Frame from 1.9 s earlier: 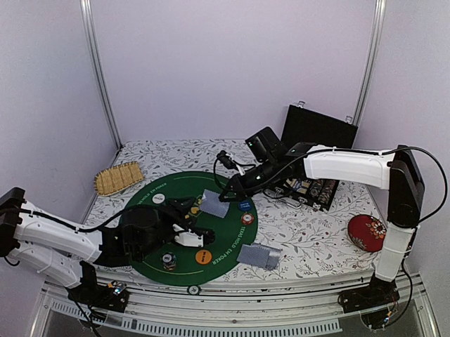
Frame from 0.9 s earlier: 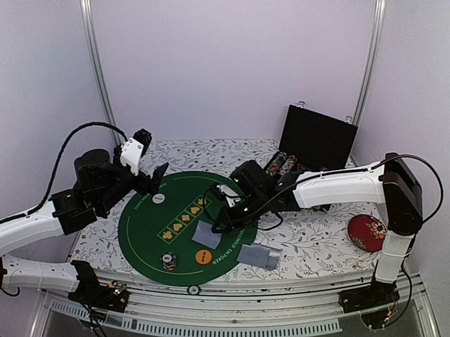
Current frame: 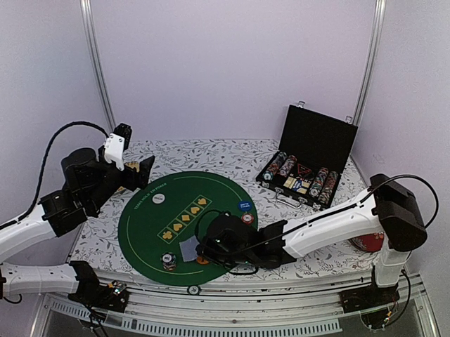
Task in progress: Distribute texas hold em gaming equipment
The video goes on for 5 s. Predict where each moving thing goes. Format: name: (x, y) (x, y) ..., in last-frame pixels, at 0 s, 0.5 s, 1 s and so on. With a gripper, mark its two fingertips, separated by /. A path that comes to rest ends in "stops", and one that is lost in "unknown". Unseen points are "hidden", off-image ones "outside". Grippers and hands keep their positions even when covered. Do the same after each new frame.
blue-backed playing card: (191, 249) (192, 268) stops
robot's left gripper: (126, 147)/(154, 158) (129, 148)/(156, 159) (130, 148)/(157, 160) (133, 149)/(159, 161) (166, 165)/(183, 174) (222, 240)/(239, 245) (234, 249)/(247, 252) (238, 252)/(247, 253) (242, 252)/(242, 252) (237, 252)/(241, 252) (238, 251)/(243, 252)
robot's right gripper: (198, 249)/(198, 249) (199, 268)/(200, 269) (193, 264)/(200, 268) (186, 256)/(209, 263) (257, 232)/(286, 233) (282, 244)/(302, 245) (275, 257)/(290, 256) (266, 257)/(280, 256) (263, 256)/(276, 255) (268, 254)/(283, 252) (279, 258)/(295, 255)

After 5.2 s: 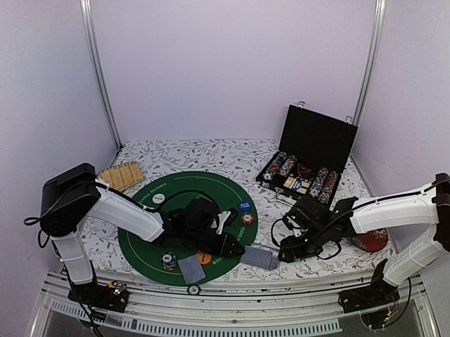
blue-backed playing card: (256, 257) (253, 257) (249, 256) (243, 231) (237, 193) stops
robot's left gripper: (238, 251)/(244, 252) (238, 252)/(246, 253) (240, 253)/(240, 253) (236, 233)/(236, 233) (231, 179)/(231, 179) (228, 191)/(230, 190) (214, 182)/(229, 175) (226, 224)/(239, 224) (234, 249)/(243, 249) (238, 251)/(247, 251) (239, 251)/(248, 251)
robot's right gripper: (279, 258)/(296, 254) (271, 259)/(287, 255) (267, 258)/(283, 254) (274, 252)/(291, 247) (272, 232)/(289, 227) (274, 229)/(292, 224) (275, 238)/(296, 233) (270, 253)/(292, 247) (269, 260)/(290, 255) (259, 254)/(281, 249) (251, 252)/(273, 245)

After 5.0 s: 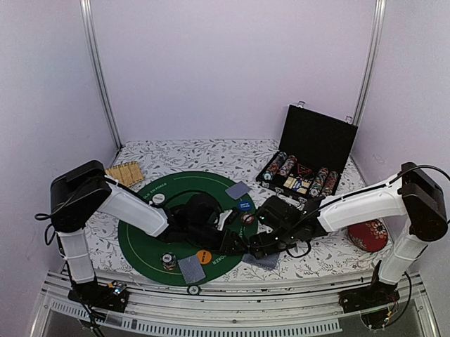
robot's left gripper: (239, 251)/(248, 251) (239, 251)/(248, 251) (240, 249)/(250, 250) (244, 249)/(254, 249) (245, 249)/(254, 250) (245, 249)/(256, 251) (251, 246)/(260, 248) (250, 244)/(259, 248) (249, 245)/(258, 248) (249, 248)/(252, 249) (245, 247)/(250, 249)
robot's right gripper: (251, 252)/(274, 245) (257, 250)/(273, 227) (267, 273)/(274, 246) (266, 276)/(272, 250) (266, 271)/(270, 253) (269, 271)/(274, 252) (271, 270)/(276, 252) (270, 267)/(275, 249) (270, 264)/(275, 246) (270, 261)/(275, 243) (268, 263)/(275, 242)

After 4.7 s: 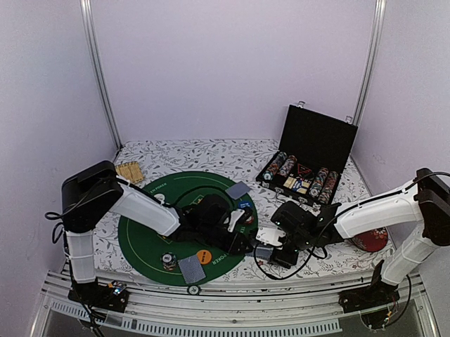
blue-backed playing card: (263, 251) (259, 250) (258, 247) (257, 245) (249, 240) (238, 233) (233, 233) (231, 230) (229, 229) (216, 239) (197, 257)
robot's left gripper: (247, 248)/(251, 249) (245, 247)/(249, 248) (242, 245)/(244, 246) (243, 239)/(243, 239) (238, 234)/(238, 234) (228, 227)/(228, 227) (223, 229)/(223, 229) (221, 227)/(221, 227) (199, 195)/(213, 209) (144, 154)/(171, 160) (135, 149)/(162, 155)
robot's right gripper: (270, 262)/(275, 243) (266, 263)/(272, 241) (266, 263)/(272, 241) (268, 264)/(275, 239) (265, 244)/(274, 214) (239, 230)/(243, 213) (237, 226)/(237, 224) (240, 232)/(240, 231) (239, 226)/(239, 226) (209, 250)/(209, 250) (193, 268)/(194, 268)

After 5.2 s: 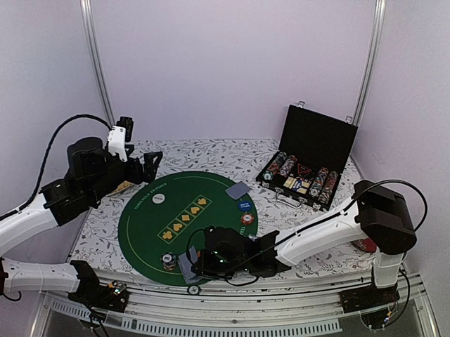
robot's left gripper: (134, 148)/(162, 154) (138, 149)/(165, 156) (140, 149)/(166, 157) (149, 157)/(175, 167) (206, 206)/(221, 215) (229, 233)/(244, 238) (237, 242)/(249, 244) (247, 241)/(255, 242) (249, 244)/(253, 245) (244, 244)/(249, 246) (242, 247)/(242, 247)
robot's right gripper: (193, 269)/(193, 269) (192, 269)/(198, 270) (192, 261)/(212, 265) (195, 235)/(224, 224) (268, 256)/(277, 224) (276, 259)/(280, 231) (269, 265)/(271, 237) (267, 265)/(267, 243) (267, 263)/(267, 241) stops

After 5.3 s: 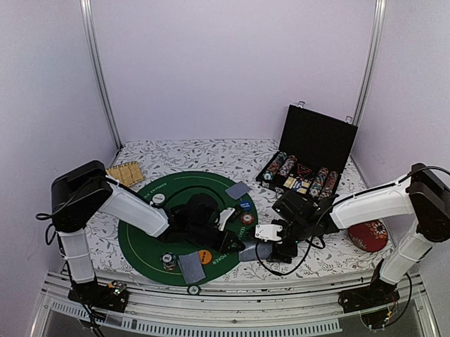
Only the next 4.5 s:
blue-backed playing card: (255, 251) (256, 249) (258, 250) (258, 250) (258, 251) (257, 251) (255, 242) (253, 233) (247, 201) (241, 166)
robot's left gripper: (243, 247)/(243, 247) (245, 246)/(245, 246) (245, 245)/(246, 246) (244, 246)/(246, 247) (240, 247)/(246, 251) (241, 251)/(243, 253) (242, 249)/(242, 249) (238, 235)/(238, 235) (232, 223)/(232, 223) (194, 196)/(214, 203)
robot's right gripper: (268, 260)/(269, 237) (269, 259)/(271, 231) (271, 260)/(273, 231) (271, 259)/(274, 230) (272, 258)/(274, 229) (271, 257)/(274, 228) (271, 247)/(276, 218) (269, 214)/(277, 189) (257, 211)/(258, 209) (246, 159)/(246, 159)

